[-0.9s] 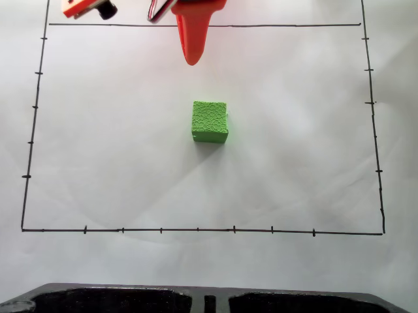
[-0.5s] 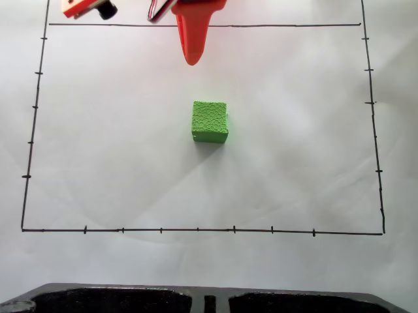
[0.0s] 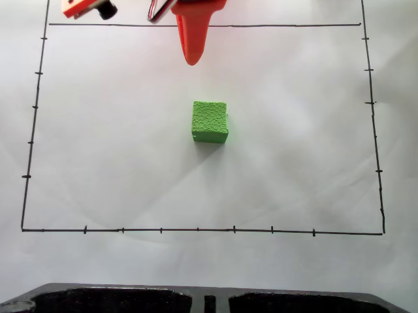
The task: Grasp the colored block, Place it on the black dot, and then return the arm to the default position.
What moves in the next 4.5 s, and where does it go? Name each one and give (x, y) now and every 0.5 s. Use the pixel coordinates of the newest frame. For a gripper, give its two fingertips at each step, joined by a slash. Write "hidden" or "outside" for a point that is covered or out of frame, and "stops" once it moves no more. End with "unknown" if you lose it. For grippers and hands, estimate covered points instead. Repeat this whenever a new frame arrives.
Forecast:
orange robot gripper: (192, 63)/(192, 61) (193, 88)/(193, 85) (193, 113)/(193, 109) (193, 138)/(193, 134) (196, 139)/(196, 135) (198, 119)/(198, 115) (199, 67)/(199, 64) (201, 42)/(201, 40) (205, 57)/(205, 55) (209, 72)/(209, 70)

